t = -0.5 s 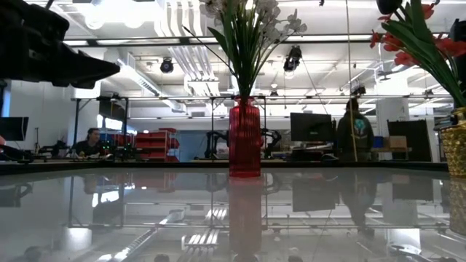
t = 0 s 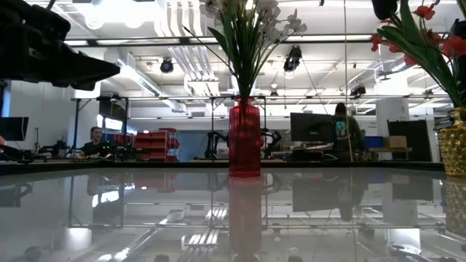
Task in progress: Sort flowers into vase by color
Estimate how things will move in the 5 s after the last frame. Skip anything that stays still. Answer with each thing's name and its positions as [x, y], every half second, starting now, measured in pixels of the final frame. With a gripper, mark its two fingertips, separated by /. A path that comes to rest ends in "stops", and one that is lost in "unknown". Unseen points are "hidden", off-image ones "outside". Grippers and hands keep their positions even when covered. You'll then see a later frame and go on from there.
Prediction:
gold textured vase: [459, 143] [457, 143] [454, 143] [451, 143] stops
red flower bouquet: [435, 58] [436, 57] [437, 56] [438, 55] [437, 52] [435, 49] [429, 50] [420, 51] stops
robot's right gripper: outside outside outside outside outside outside [437, 30]/[436, 30] [430, 34]/[430, 34] stops

